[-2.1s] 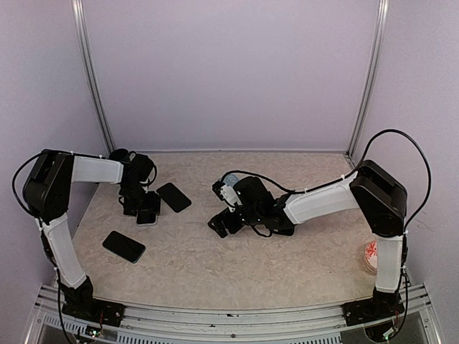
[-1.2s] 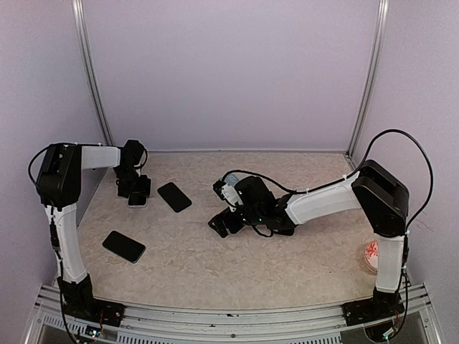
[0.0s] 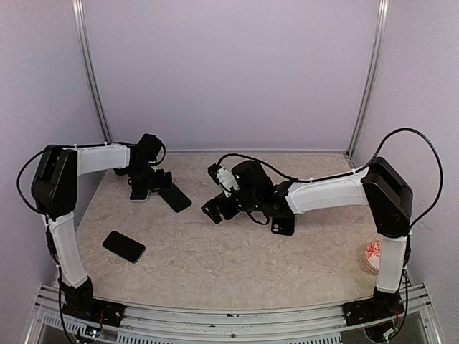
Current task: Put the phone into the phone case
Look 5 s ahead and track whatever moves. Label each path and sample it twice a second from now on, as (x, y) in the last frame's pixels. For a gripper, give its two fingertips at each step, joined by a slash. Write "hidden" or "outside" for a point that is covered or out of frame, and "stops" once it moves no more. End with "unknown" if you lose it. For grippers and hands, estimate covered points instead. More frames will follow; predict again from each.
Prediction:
black phone: (174, 197) (174, 197) (176, 197) (179, 198) (183, 203) (186, 209) (206, 224) (221, 229) stops
robot's left gripper: (146, 194)/(170, 190) (158, 198)/(181, 187) (161, 196)/(183, 185) (171, 192)/(194, 186) (175, 195)/(196, 194) (176, 204)/(195, 203) (194, 222)/(214, 218) (211, 228)/(233, 224) (208, 230)/(234, 224) (172, 225)/(198, 214) (149, 215)/(173, 201)
robot's right gripper: (204, 209)/(225, 194) (211, 210)/(233, 195) (220, 207)/(242, 191) (221, 208)/(243, 192) (221, 207)/(244, 192) (224, 203)/(247, 188) (239, 198)/(263, 186) (246, 197)/(269, 187) (236, 189)/(258, 181) (225, 192)/(238, 186) (223, 196)/(228, 193)

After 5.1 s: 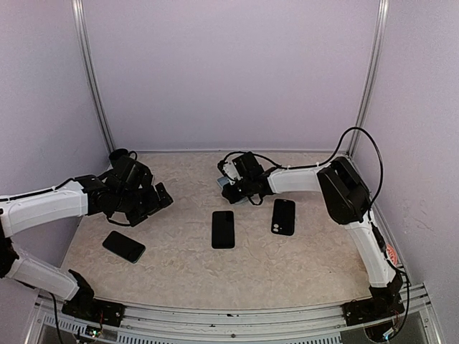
light blue phone case: (233, 189) (206, 200) (183, 213) (178, 218) (180, 222) stops
robot's right gripper: (223, 195)/(227, 193) (203, 205)/(203, 205) (184, 220)/(184, 220) (177, 226)/(178, 225) (189, 243)/(205, 223) (207, 241)/(230, 225) (206, 244)/(231, 231) (210, 241)/(230, 233) (218, 240)/(236, 230) (217, 243)/(240, 231) (218, 245)/(238, 234)

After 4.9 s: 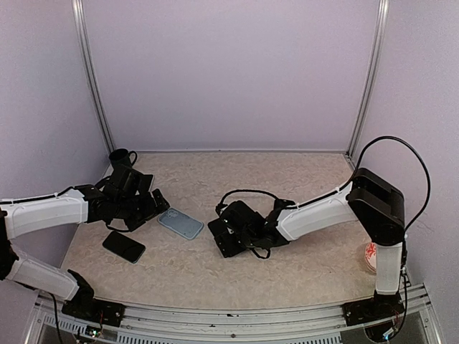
black phone: (224, 237) (225, 235) (229, 232) (223, 230) (214, 232) (210, 266) (210, 267) (210, 267) (210, 267) (209, 267) (217, 263)
robot's left gripper: (145, 219)/(168, 205) (146, 220)/(169, 205) (153, 221)/(176, 208) (173, 220)/(193, 211) (195, 224)/(210, 219) (203, 224)/(213, 220) (187, 214)/(199, 209) (184, 217)/(195, 211) (183, 217)/(195, 211) (182, 217)/(194, 211) (179, 227)/(192, 220)
robot's right gripper: (218, 245)/(238, 234) (217, 243)/(235, 232) (225, 242)/(241, 228) (220, 243)/(234, 227) (214, 248)/(226, 229) (209, 245)/(221, 225) (211, 277)/(216, 246) (216, 284)/(220, 255) (215, 284)/(219, 258) (215, 280)/(218, 259) (221, 275)/(226, 254)

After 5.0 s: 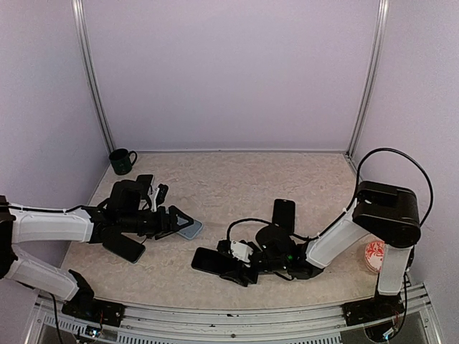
black phone: (217, 262) (223, 255) (221, 249) (221, 246) (221, 241) (219, 227) (216, 212) (218, 214) stops
robot's left gripper: (179, 228)/(192, 221) (186, 237)/(197, 231) (198, 246)/(207, 240) (207, 244)/(212, 240) (211, 240)/(212, 239) (206, 222)/(206, 221) (201, 209)/(201, 209) (204, 212)/(205, 212) stops
robot's right gripper: (221, 275)/(227, 254) (227, 268)/(234, 247) (226, 263)/(233, 241) (225, 262)/(232, 240) (225, 259)/(234, 235) (235, 225)/(251, 205) (238, 224)/(238, 217) (235, 216)/(230, 215) (231, 214)/(226, 215) (227, 218)/(223, 219) (225, 219)/(225, 219)

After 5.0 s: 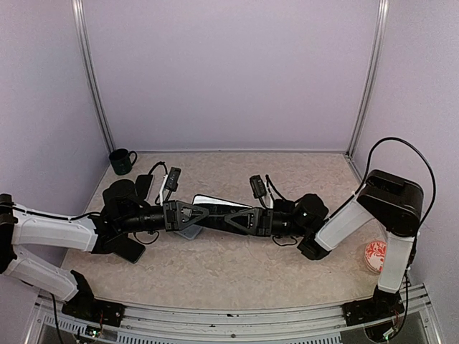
black phone: (221, 214) (221, 223) (224, 226) (230, 226) (234, 226) (235, 226) (226, 226) (225, 227) (223, 227) (220, 227) (218, 226)
light blue phone case: (181, 224) (181, 224) (181, 224) (182, 224) (184, 225) (197, 229) (209, 231) stops
robot's left gripper: (207, 211)/(208, 211) (188, 199)/(195, 195) (159, 201)/(174, 188) (157, 213)/(176, 200) (163, 213)/(181, 202) (175, 222)/(191, 212) (186, 228)/(201, 219) stops
robot's right gripper: (225, 219)/(225, 219) (224, 225)/(224, 225) (227, 229)/(227, 229) (231, 229)/(232, 229) (234, 230)/(235, 230) (235, 228)/(235, 228) (227, 228)/(227, 228) (225, 227)/(226, 228) (223, 228)/(224, 229) (221, 228)/(221, 229) (218, 228)/(218, 228)

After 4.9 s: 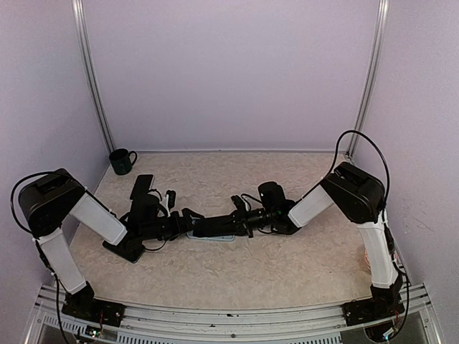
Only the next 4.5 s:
robot's left gripper: (189, 227)/(204, 219) (190, 226)/(205, 218) (190, 224)/(205, 216) (191, 227)/(206, 219) (192, 230)/(202, 224) (193, 231)/(200, 224) (195, 228)/(201, 222) (195, 230)/(201, 225) (197, 230)/(199, 227) (198, 226)/(200, 224)

